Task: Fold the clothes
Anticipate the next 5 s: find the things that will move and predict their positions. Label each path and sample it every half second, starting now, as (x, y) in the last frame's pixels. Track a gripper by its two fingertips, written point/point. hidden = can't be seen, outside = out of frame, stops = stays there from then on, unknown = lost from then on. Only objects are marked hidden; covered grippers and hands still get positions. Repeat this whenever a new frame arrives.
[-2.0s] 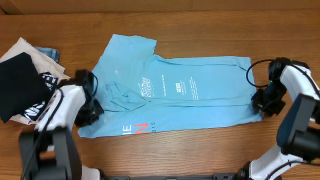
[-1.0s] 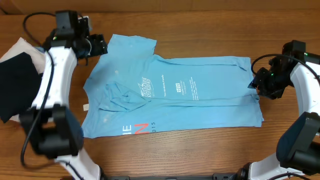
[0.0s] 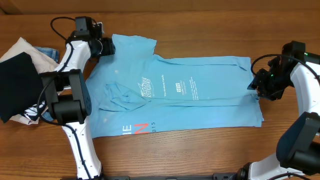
robot's left gripper: (104, 51)/(115, 48) (111, 58)/(111, 58) (106, 62)/(107, 62) (106, 64)/(107, 64) stops
robot's right gripper: (248, 88)/(258, 95) (251, 76)/(260, 82) (247, 61)/(257, 66) (240, 63)/(250, 68) (241, 63)/(248, 67) (244, 66)/(244, 66) (242, 67)/(246, 69) (244, 67)/(249, 70) stops

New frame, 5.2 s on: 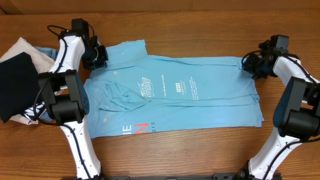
robot's left gripper: (106, 65)/(106, 65) (105, 66)/(105, 66) (101, 55)/(101, 55) stops

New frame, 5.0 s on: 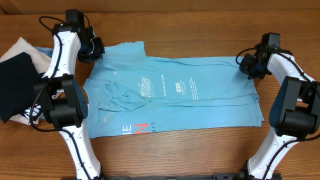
light blue T-shirt: (165, 93) (165, 93) (166, 94) (167, 96) (170, 102) (172, 105) stops
robot's left gripper: (101, 57)/(102, 57) (101, 57)/(102, 57) (99, 57)/(100, 57) (91, 59)/(91, 59) (92, 76)/(92, 76) (94, 91)/(94, 91) (101, 107)/(101, 107) (97, 111)/(99, 110) (97, 109)/(100, 109) (98, 105)/(101, 104) (104, 93)/(112, 91)
robot's right gripper: (243, 70)/(244, 71) (242, 68)/(243, 68) (257, 59)/(257, 59) (263, 69)/(264, 69) (264, 80)/(264, 80) (268, 88)/(268, 89) (269, 94)/(269, 94) (269, 96)/(269, 97) (270, 99)/(271, 100) (266, 96)/(271, 99) (261, 91)/(266, 94)

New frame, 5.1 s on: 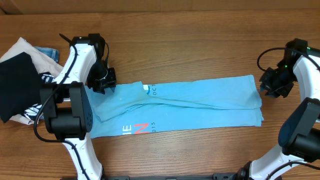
robot's left gripper: (105, 93)/(113, 91) (103, 87)/(112, 85) (99, 89)/(110, 88) (100, 90)/(107, 89) (91, 90)/(99, 89) (93, 92)/(101, 91) (97, 91)/(101, 91) (117, 83)/(117, 83) (135, 97)/(135, 97) (137, 94)/(142, 96) (126, 78)/(136, 78)

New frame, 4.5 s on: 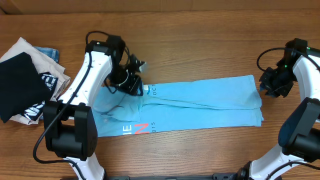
robot's left gripper: (137, 94)/(142, 96) (126, 78)/(136, 78) (131, 84)/(142, 84) (142, 92)/(142, 92) (161, 102)/(161, 102) (159, 108)/(162, 109) (129, 91)/(133, 91) (105, 115)/(108, 114) (100, 112)/(104, 111) (94, 117)/(99, 115) (94, 117)/(100, 114)
robot's right gripper: (260, 90)/(265, 94) (260, 90)/(265, 94) (260, 90)/(265, 94) (260, 90)/(265, 94) (260, 90)/(265, 94) (260, 90)/(265, 94) (258, 90)/(267, 96) (257, 91)/(267, 97) (257, 91)/(267, 97) (257, 91)/(267, 97) (255, 93)/(268, 101)

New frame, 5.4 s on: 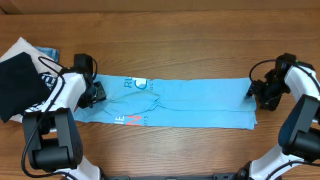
light blue T-shirt: (166, 102) (166, 102) (183, 101) (186, 100) (174, 100) stops
robot's left gripper: (90, 105)/(100, 100) (93, 107)/(104, 103) (97, 105)/(108, 100) (98, 103)/(109, 98) (99, 104)/(109, 99) stops
robot's right gripper: (245, 99)/(259, 107) (239, 105)/(245, 109) (263, 99)/(264, 100) (242, 88)/(242, 88) (208, 92)/(212, 92) (203, 93)/(214, 93) (203, 92)/(215, 94) (205, 82)/(205, 82) (193, 83)/(204, 83) (184, 97)/(197, 96) (196, 103)/(199, 103)

